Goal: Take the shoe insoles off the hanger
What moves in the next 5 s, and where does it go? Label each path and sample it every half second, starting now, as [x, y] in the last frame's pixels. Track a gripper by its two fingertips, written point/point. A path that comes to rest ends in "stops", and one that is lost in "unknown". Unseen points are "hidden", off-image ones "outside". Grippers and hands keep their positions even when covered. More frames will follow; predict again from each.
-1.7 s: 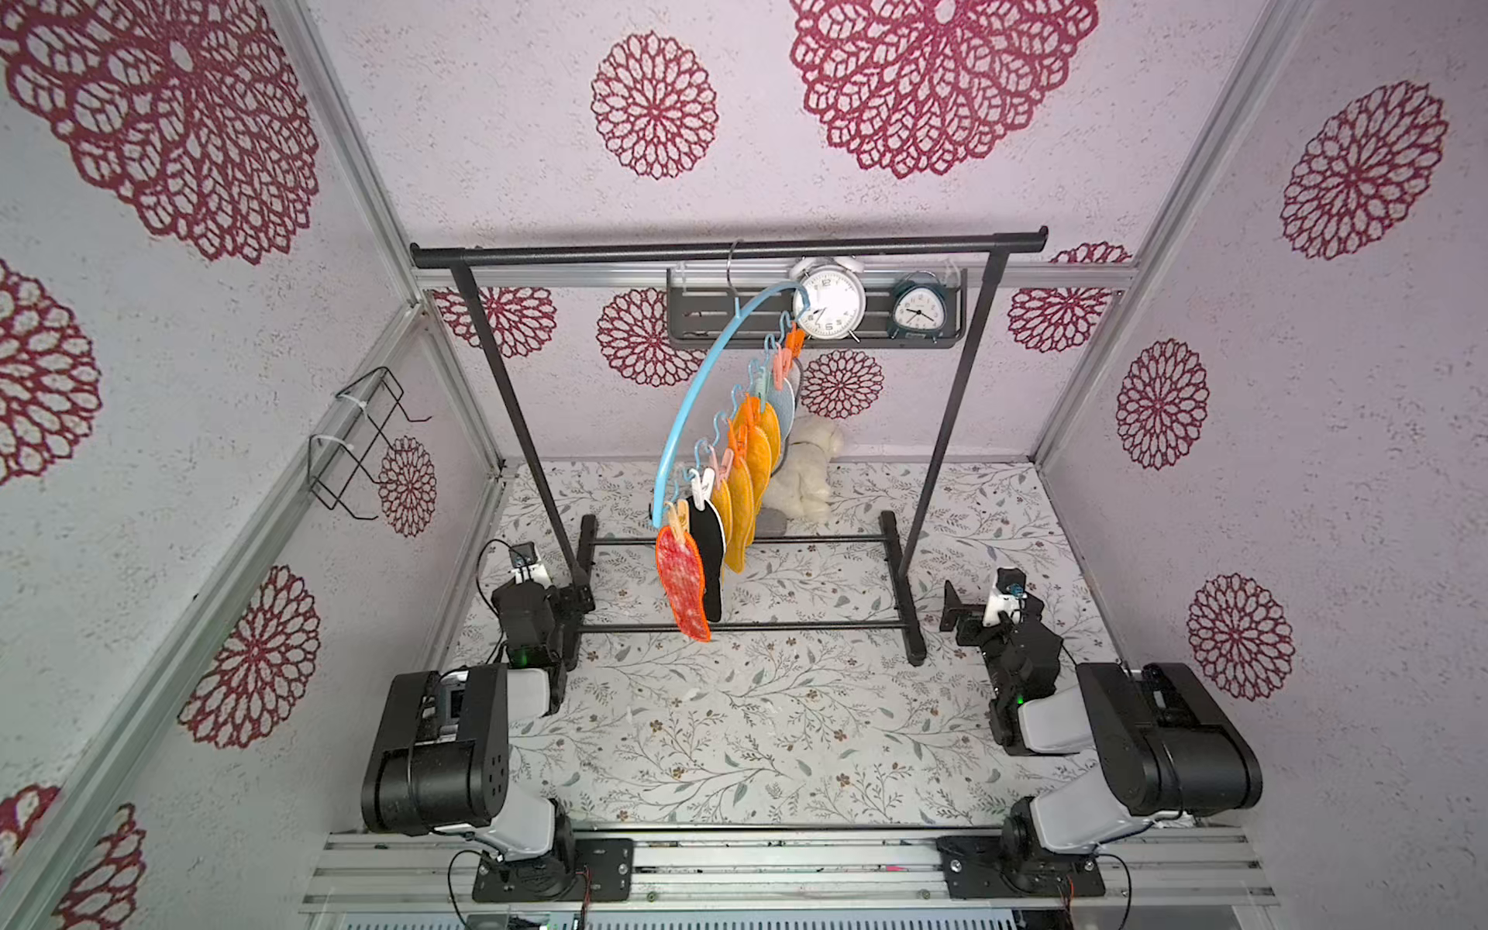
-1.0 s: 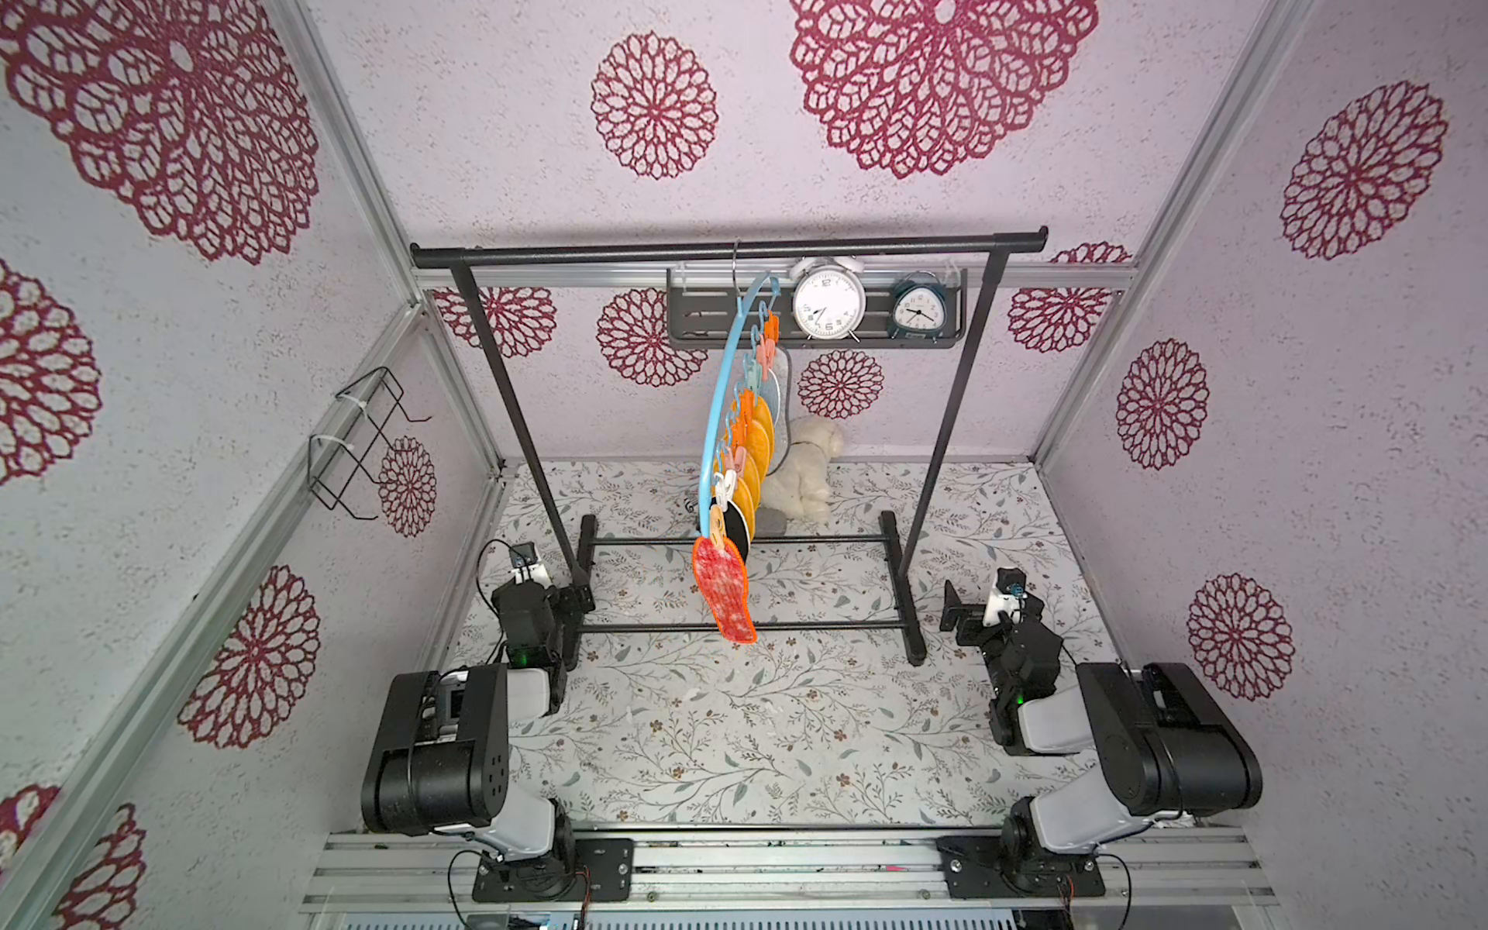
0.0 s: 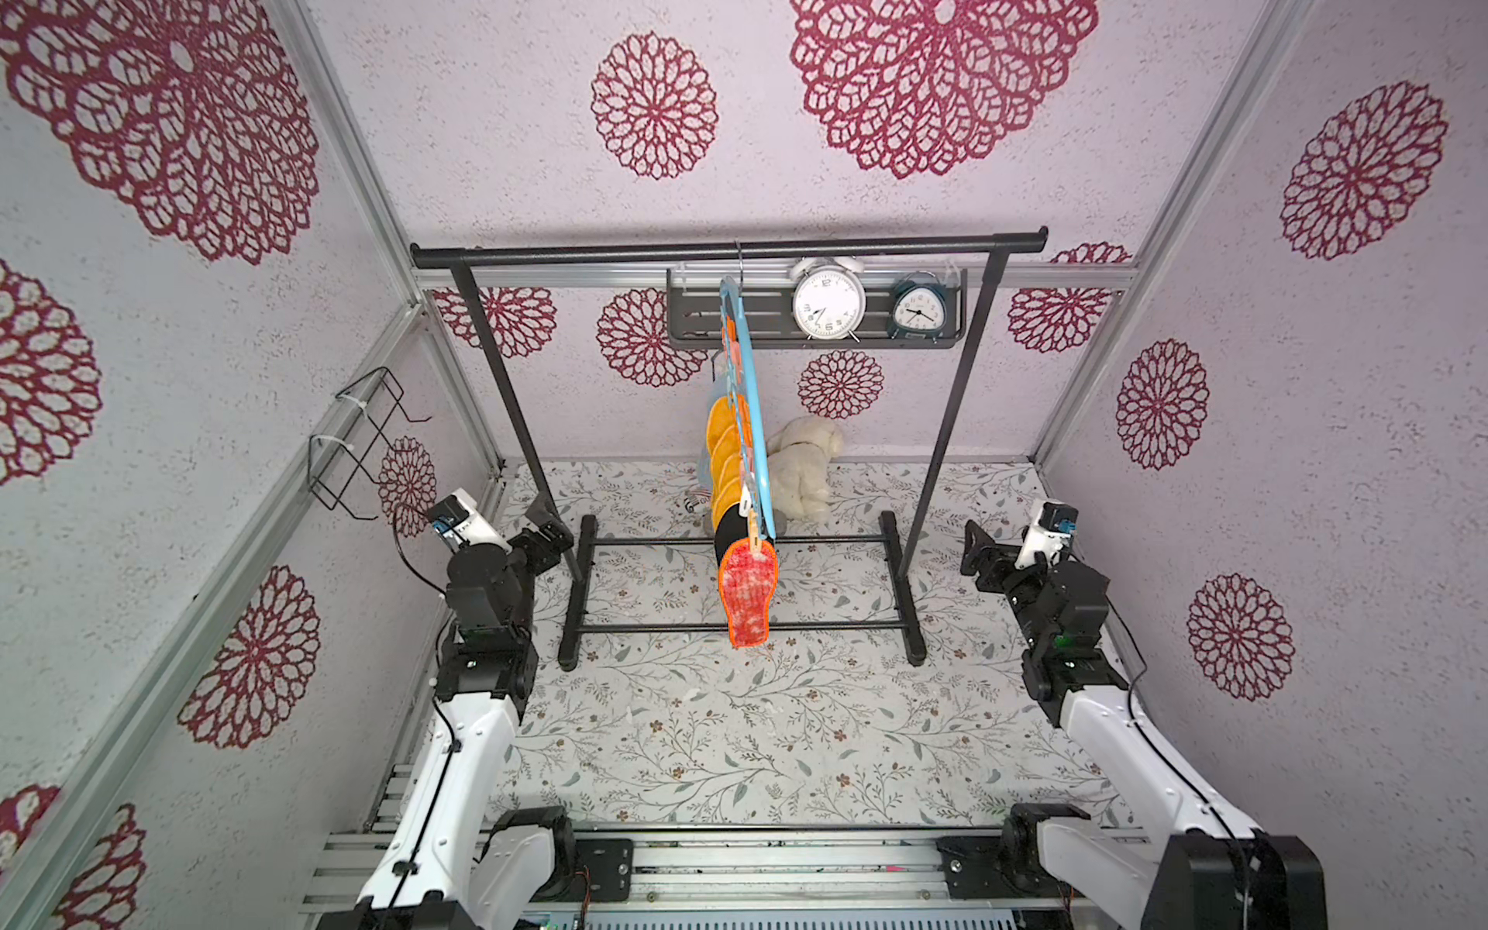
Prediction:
red insole: [746, 591] [764, 589] [781, 587] [794, 588] [787, 601] [779, 613] [777, 620] [779, 629] [803, 657] [864, 677] [790, 686]
black insole: [737, 563] [752, 559] [767, 556] [778, 554] [775, 554] [771, 555] [770, 556] [768, 555] [762, 553] stops
robot's left gripper: [492, 529]/[546, 497] [585, 575]/[633, 554] [603, 587]/[651, 578] [607, 591]/[654, 584] [644, 550]/[682, 555] [748, 503]/[777, 524] [790, 522]/[809, 541] [805, 525]/[808, 530] [799, 521]/[804, 526] stops
robot's right gripper: [966, 525]/[1019, 531] [871, 562]/[891, 546] [815, 566]/[824, 542] [788, 579]/[789, 568] [784, 587]/[784, 584] [777, 594]/[777, 591] [776, 599]/[776, 597] [776, 601]/[776, 599] [797, 647]/[798, 646] [873, 630]/[875, 630] [808, 661]/[809, 662]

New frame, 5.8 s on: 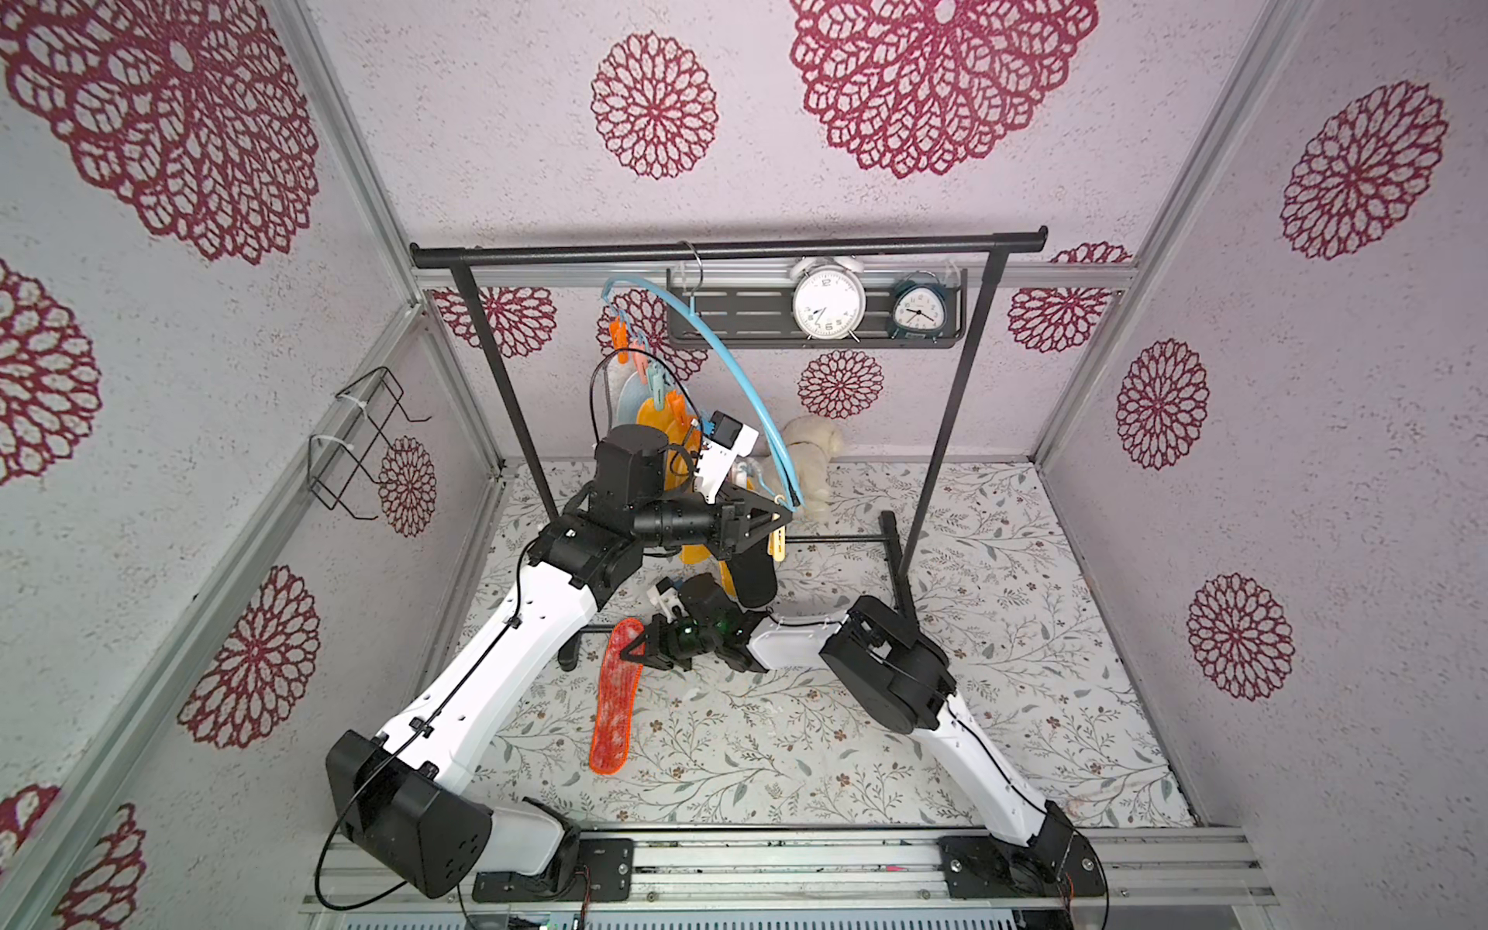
red insole: [616, 695] [606, 714] [606, 724] [614, 719] [598, 711] stops
black insole: [749, 551] [750, 552] [745, 551] [734, 548] [740, 552] [735, 548] [745, 559] [770, 574] [723, 553] stops
yellow insole: [721, 532] [719, 525] [714, 522] [704, 522] [704, 518] [707, 524] [714, 528] [744, 553] [702, 535] [709, 539] [707, 546]
robot's left gripper: [782, 510]/[788, 514] [781, 509]/[787, 513] [779, 508]/[785, 512] [774, 509]/[780, 512] [773, 508]/[779, 512] [771, 508]/[777, 511] [758, 508]/[774, 518] [697, 556]/[739, 582] [600, 623]/[660, 640] [594, 634]/[654, 651] [601, 637]/[658, 654]
robot's right gripper: [622, 656]/[623, 657] [592, 674]/[599, 677] [631, 686]/[655, 688] [630, 681]/[643, 680] [642, 690]/[656, 687] [764, 731]/[776, 716] [819, 701]/[832, 685] [824, 706]/[838, 691] [810, 665]/[825, 648] [753, 546]/[767, 526] [742, 543]/[748, 521]

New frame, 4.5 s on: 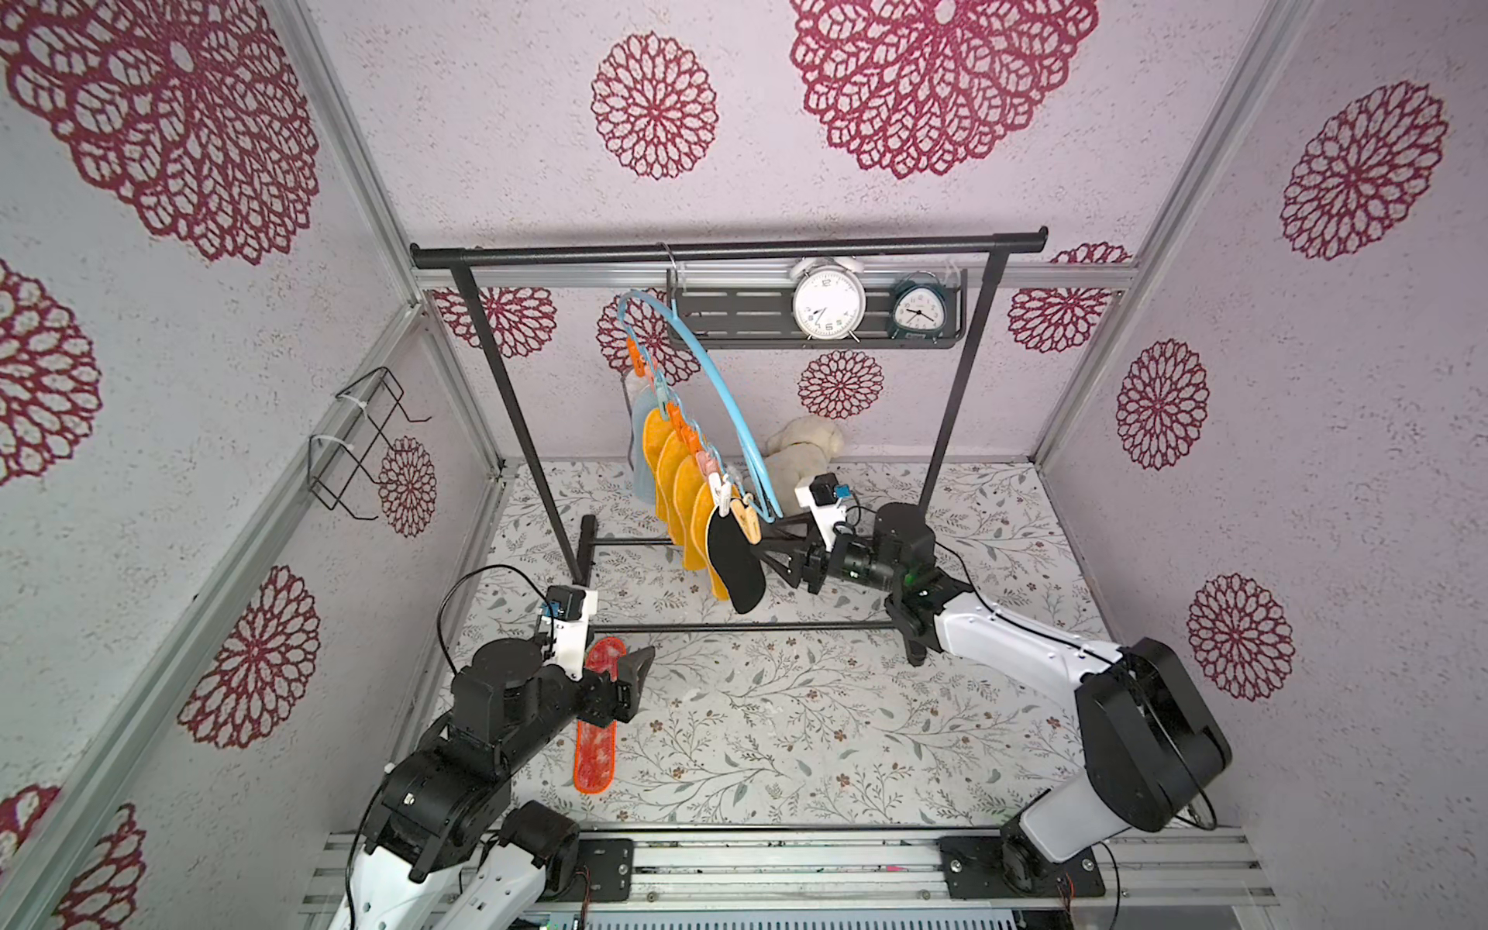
black insole: [732, 558] [723, 565] [698, 556] [696, 566] [695, 586] [702, 600] [704, 609] stops
yellow insole: [709, 539] [707, 546] [688, 535] [678, 543] [686, 539] [688, 535] [695, 532] stops
robot's left gripper: [594, 634]/[654, 651] [601, 637]/[658, 654] [602, 638]/[658, 655] [603, 638]/[659, 656] [624, 596]/[675, 615] [663, 529]/[704, 548] [690, 517]/[724, 538] [687, 531]/[718, 554] [689, 538]/[715, 555] [694, 522]/[715, 539] [703, 502]/[718, 516]
robot's right gripper: [753, 546]/[767, 526] [742, 543]/[748, 521] [721, 556]/[723, 539] [699, 552]/[701, 545] [703, 567]/[703, 565] [708, 580]/[708, 578] [709, 585]/[709, 584] stops

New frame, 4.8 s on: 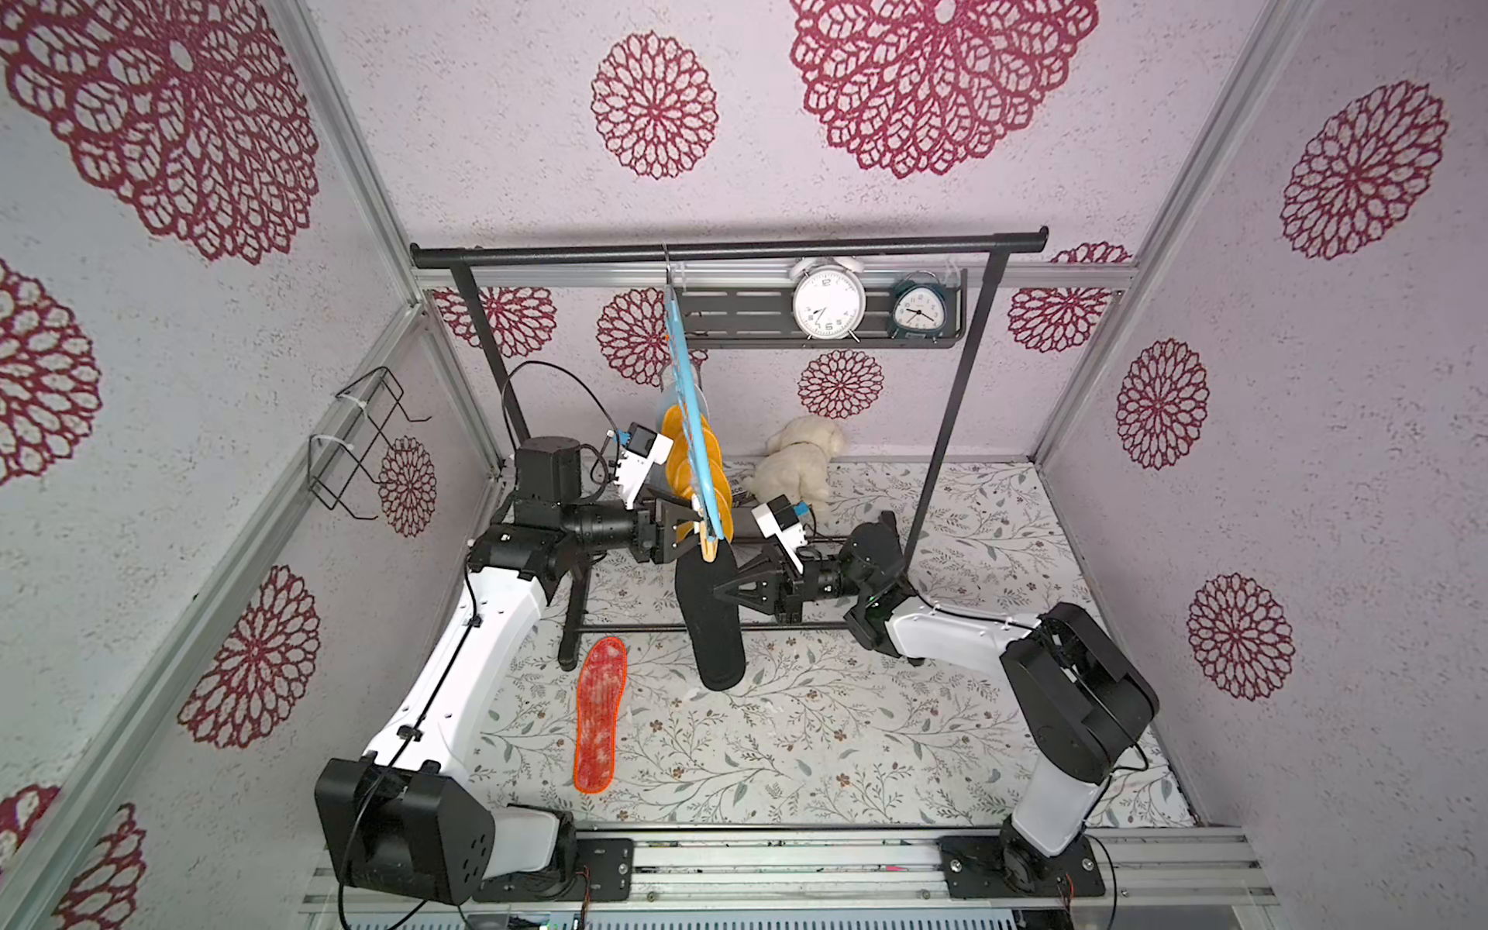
black insole: [709, 616] [709, 616] [724, 640] [686, 677] [655, 693] [647, 700] stops
yellow insole: [700, 521] [682, 523] [690, 529] [691, 527] [688, 532] [691, 534] [690, 534] [696, 548] [706, 559] [699, 540] [717, 555]
yellow insole: [695, 491] [676, 491] [687, 496] [687, 496] [686, 498] [689, 500] [686, 500] [688, 514] [690, 527] [684, 510] [697, 523]
robot's left gripper: [700, 509]/[718, 524] [708, 503]/[715, 510] [703, 496]/[711, 501] [698, 493]/[706, 498] [697, 494]/[705, 498] [697, 494]/[705, 498] [696, 494]/[704, 498] [690, 498]/[708, 508] [624, 575]/[677, 595] [570, 631]/[635, 645] [573, 630]/[637, 644]
robot's right gripper: [713, 593]/[712, 591] [713, 593]/[712, 591] [729, 623]/[729, 622] [684, 667]/[685, 666] [659, 669]/[661, 670] [647, 679]/[659, 683] [716, 688]/[734, 688] [796, 679]/[811, 672] [811, 673]/[826, 664] [789, 635]/[806, 615] [744, 539]/[762, 510]

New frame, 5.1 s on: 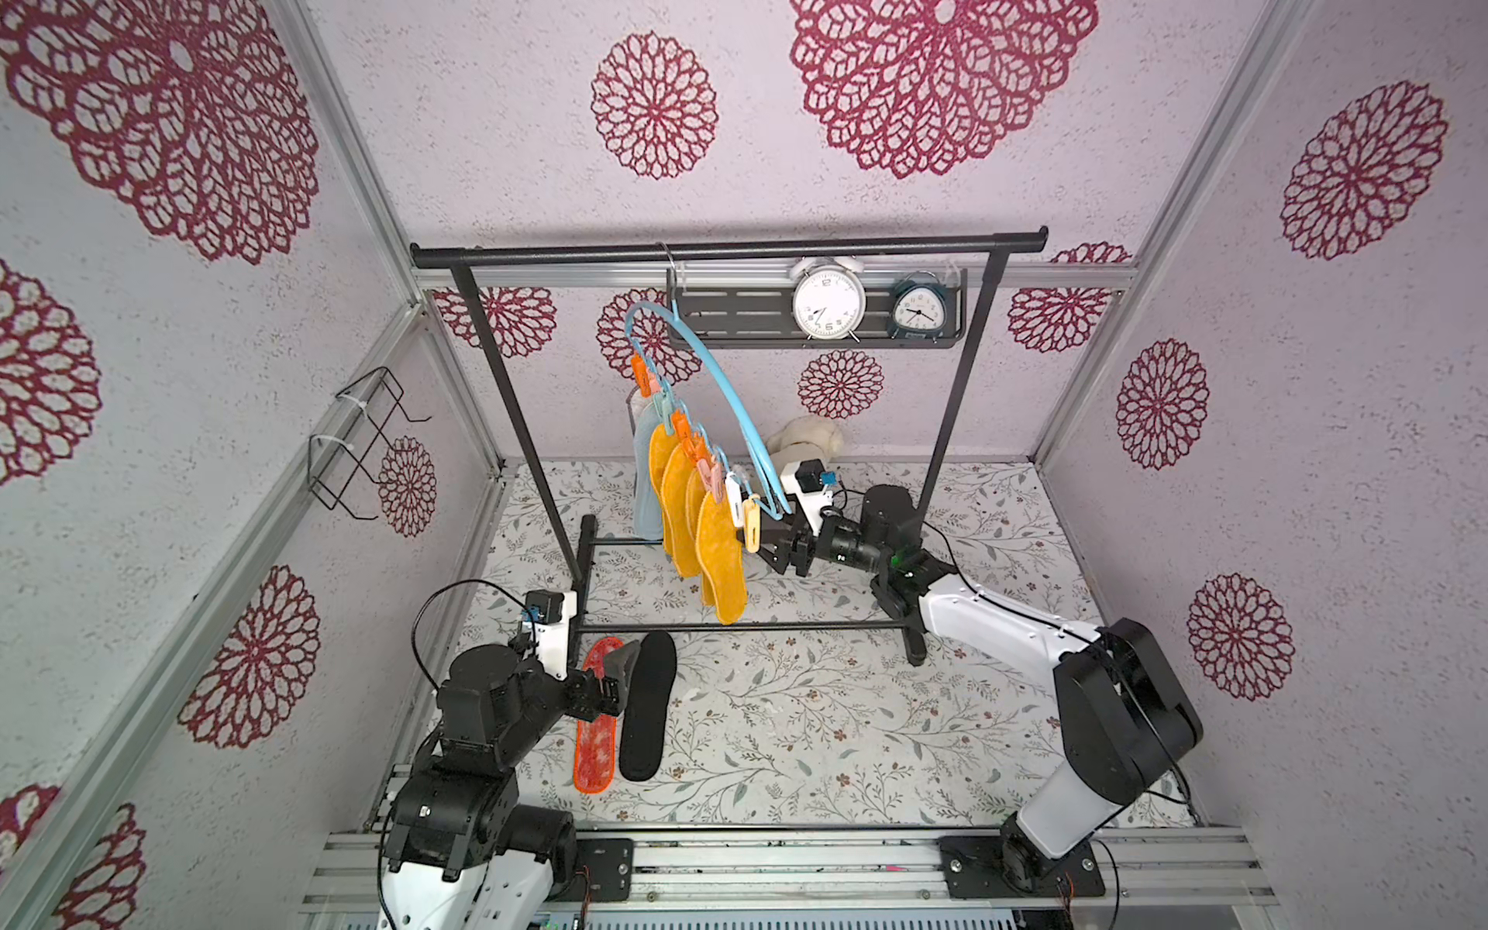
yellow insole: [721, 558] [698, 550] [683, 548] [689, 564] [692, 577] [693, 584] [695, 584] [700, 595] [737, 653] [715, 680] [693, 707]
yellow insole: [700, 525] [687, 512] [678, 510] [690, 519] [680, 498] [684, 491] [698, 502] [686, 509] stops
robot's left gripper: [574, 630]/[638, 645] [578, 630]/[640, 645] [584, 629]/[643, 644] [631, 523]/[677, 541] [664, 502]/[695, 518] [679, 492]/[704, 506] [699, 480]/[712, 488] [702, 475]/[708, 479] stops
robot's right gripper: [737, 535]/[754, 505] [712, 554]/[715, 529] [702, 530]/[702, 529] [706, 544]/[706, 543] [709, 555]/[709, 554] [710, 557]/[709, 556] [711, 558]/[710, 556] [716, 571]/[716, 570] [746, 630]/[746, 629] [722, 675]/[723, 676] [707, 677]/[708, 677]

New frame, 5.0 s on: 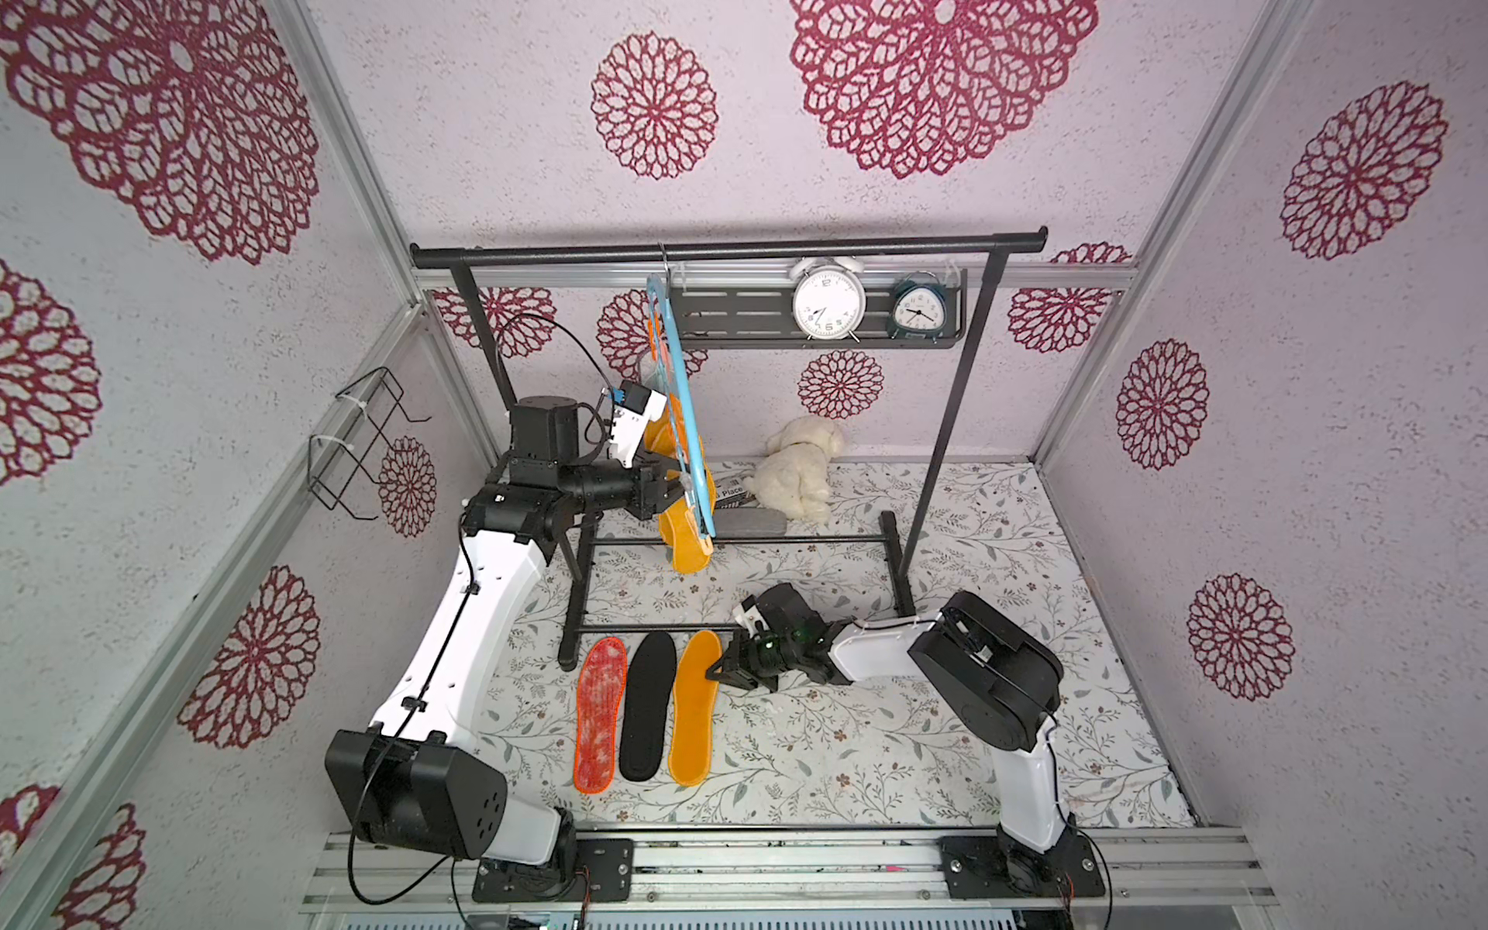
yellow insole: [684, 514] [684, 515] [680, 504] [701, 524] [684, 515] [679, 509] [679, 507] [669, 520] [668, 535] [678, 546] [688, 550]
robot's left gripper: [694, 471]/[702, 474] [693, 471]/[701, 474] [680, 473]/[704, 485] [606, 576]/[664, 598] [561, 632]/[626, 643] [568, 629]/[634, 641] [574, 630]/[638, 643] [577, 629]/[639, 642] [582, 623]/[644, 638] [620, 503]/[674, 520] [669, 470]/[702, 481]
robot's right gripper: [707, 677]/[708, 677] [712, 676]/[733, 685] [767, 674]/[786, 669] [793, 671]/[812, 662] [817, 697]/[834, 681] [764, 586]/[780, 564] [715, 519]/[726, 493] [698, 508]/[703, 492] [683, 523]/[683, 522] [702, 525]/[702, 524] [710, 528]/[710, 526]

